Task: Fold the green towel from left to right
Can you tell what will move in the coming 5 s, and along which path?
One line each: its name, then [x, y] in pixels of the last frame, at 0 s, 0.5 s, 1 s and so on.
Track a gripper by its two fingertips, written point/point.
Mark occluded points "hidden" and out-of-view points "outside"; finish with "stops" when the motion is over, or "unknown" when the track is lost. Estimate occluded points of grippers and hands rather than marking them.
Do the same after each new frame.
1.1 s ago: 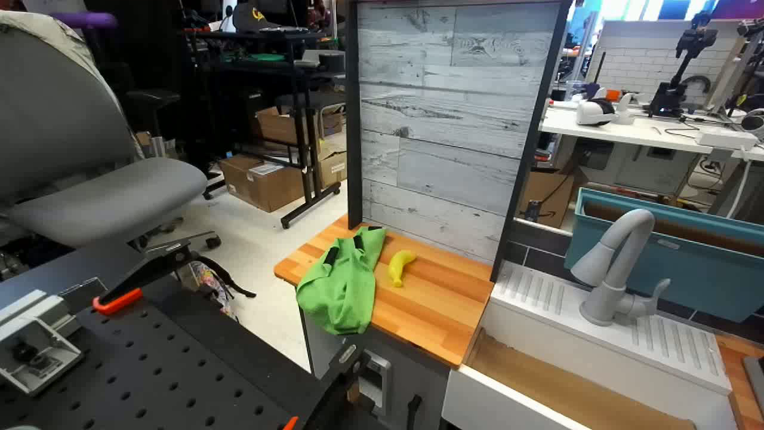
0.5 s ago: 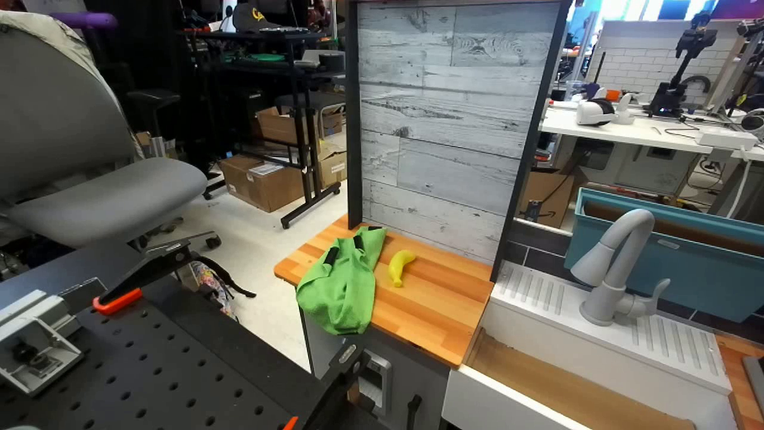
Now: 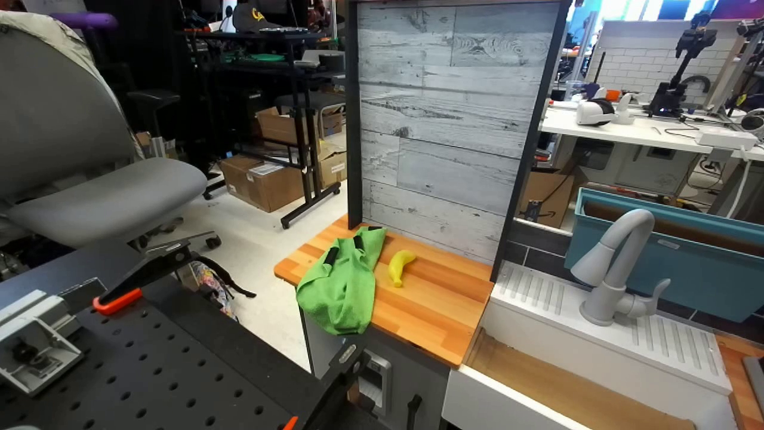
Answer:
black two-finger gripper: outside outside outside [350, 201]/[414, 212] [333, 227]/[391, 234] [319, 248]/[370, 251] [308, 252]/[357, 252] [305, 252]/[349, 251] [313, 257]/[341, 256] [322, 261]/[334, 261] [332, 251]/[337, 251]

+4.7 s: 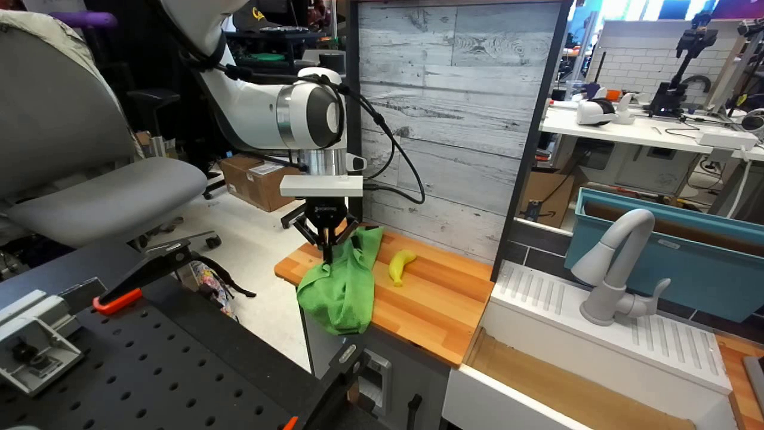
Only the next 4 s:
green towel: [341, 283] [345, 276] [351, 268] [360, 262] [359, 269] [357, 275] [357, 278] [352, 274] [352, 272]
yellow toy banana: [399, 265] [399, 265] [399, 265] [400, 265] [401, 266] [402, 266] [417, 270] [424, 268] [428, 266]
black two-finger gripper: [326, 263]/[331, 263] [338, 240]/[342, 240] [354, 219]/[358, 219] [377, 209]/[382, 210] [382, 235]/[386, 236] [386, 261]/[391, 262] [388, 276]/[394, 277] [375, 266]/[413, 276] [380, 256]/[424, 267]

